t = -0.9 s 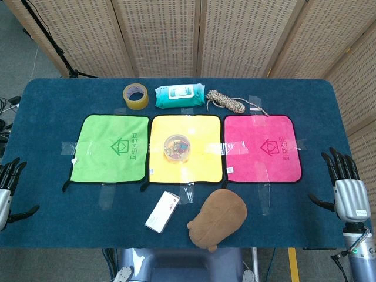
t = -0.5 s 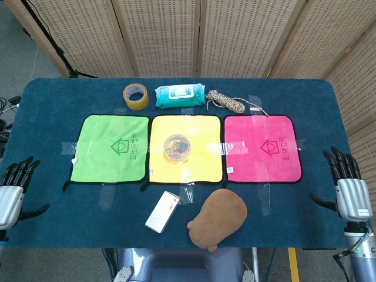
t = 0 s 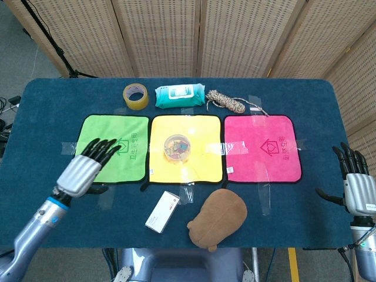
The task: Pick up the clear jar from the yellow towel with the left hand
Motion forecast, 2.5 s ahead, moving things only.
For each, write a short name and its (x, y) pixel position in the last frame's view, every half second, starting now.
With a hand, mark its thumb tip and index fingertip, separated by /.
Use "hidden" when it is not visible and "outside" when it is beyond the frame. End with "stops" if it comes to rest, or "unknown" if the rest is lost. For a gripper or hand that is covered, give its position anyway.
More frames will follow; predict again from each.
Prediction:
clear round jar: (177, 148) (177, 148) (177, 148) (165, 150) (137, 146) (109, 143)
left hand: (108, 188)/(121, 146) (171, 172)/(195, 140) (179, 168)/(201, 149) (169, 165)/(187, 148) (143, 160)/(158, 142) (115, 158)/(129, 136)
right hand: (316, 189)/(333, 147) (329, 186)/(352, 144) (334, 186)/(358, 145) (333, 186)/(357, 145) (329, 187)/(352, 145) (325, 188)/(347, 146)

